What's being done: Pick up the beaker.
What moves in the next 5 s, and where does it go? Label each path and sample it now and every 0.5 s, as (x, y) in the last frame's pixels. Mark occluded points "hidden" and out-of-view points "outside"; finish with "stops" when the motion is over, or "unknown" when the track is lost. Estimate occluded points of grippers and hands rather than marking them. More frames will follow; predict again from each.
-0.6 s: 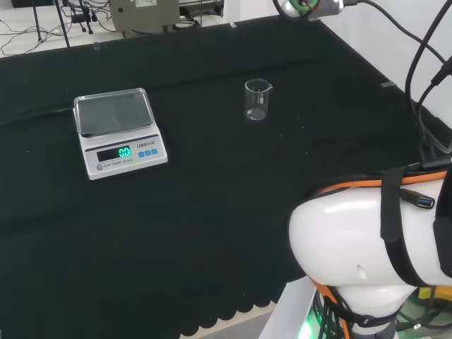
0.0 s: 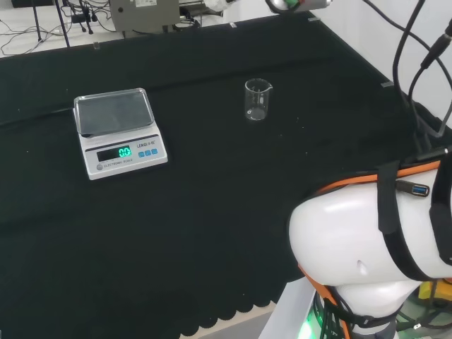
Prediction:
robot's hand: outside outside (201, 15) (252, 32) (276, 28) (246, 52) (242, 56) (247, 72) (247, 80) (249, 88) (249, 95)

